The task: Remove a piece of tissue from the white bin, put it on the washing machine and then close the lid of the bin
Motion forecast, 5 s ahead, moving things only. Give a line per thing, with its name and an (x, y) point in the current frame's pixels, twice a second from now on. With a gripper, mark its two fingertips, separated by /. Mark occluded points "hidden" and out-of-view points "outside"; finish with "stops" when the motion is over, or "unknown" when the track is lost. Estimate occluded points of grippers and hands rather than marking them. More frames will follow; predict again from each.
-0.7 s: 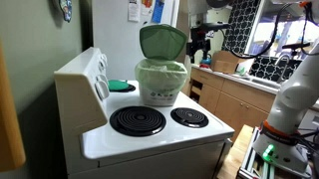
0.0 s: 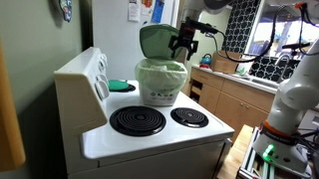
white tissue: (159, 70) (159, 70) (159, 70) (158, 67) (161, 59) (170, 62) (170, 77) (168, 95) (165, 114) stops
gripper: (187, 60)/(173, 59) (169, 69)/(155, 63) (166, 73)/(158, 70) (161, 68)/(161, 67) (163, 50)/(163, 50) (177, 55)/(176, 55) (177, 70)/(175, 69) (180, 66)/(168, 61) (180, 58)/(164, 50) (179, 54)/(166, 46) (178, 48)/(166, 41)

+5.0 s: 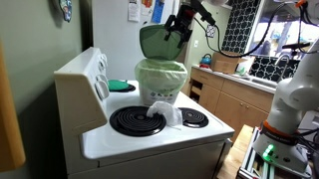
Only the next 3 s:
green bin lid: (162, 42) (162, 42) (162, 42) (162, 43) (163, 44) (162, 56) (161, 67)
gripper: (178, 48)/(166, 41) (181, 41)/(173, 37) (183, 31)/(178, 32) (182, 28)/(177, 28) (174, 32)/(169, 30) (178, 37)/(172, 34) (180, 42)/(170, 36)

